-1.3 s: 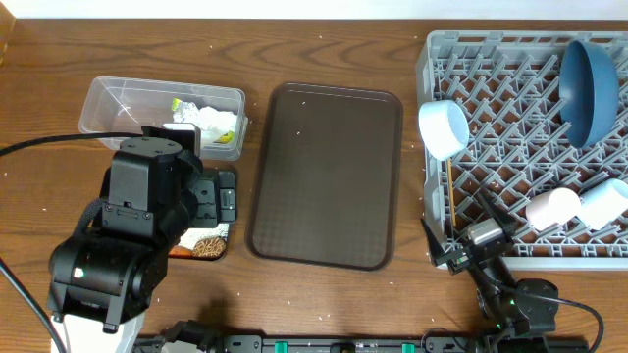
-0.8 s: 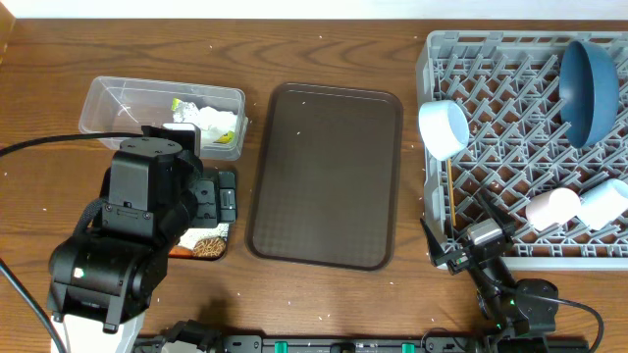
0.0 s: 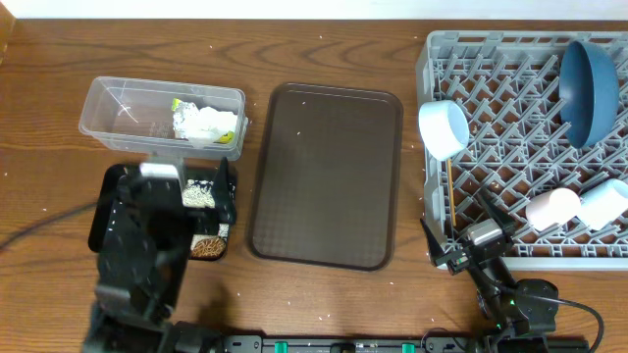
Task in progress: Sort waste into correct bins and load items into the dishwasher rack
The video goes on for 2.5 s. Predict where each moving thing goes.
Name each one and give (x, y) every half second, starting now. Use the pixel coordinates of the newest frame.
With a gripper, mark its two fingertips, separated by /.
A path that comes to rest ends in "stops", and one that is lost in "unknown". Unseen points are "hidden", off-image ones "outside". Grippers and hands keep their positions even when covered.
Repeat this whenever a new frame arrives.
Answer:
robot's left gripper: (160, 159)/(223, 162) (162, 201)/(220, 201) (181, 201)/(233, 201) stops

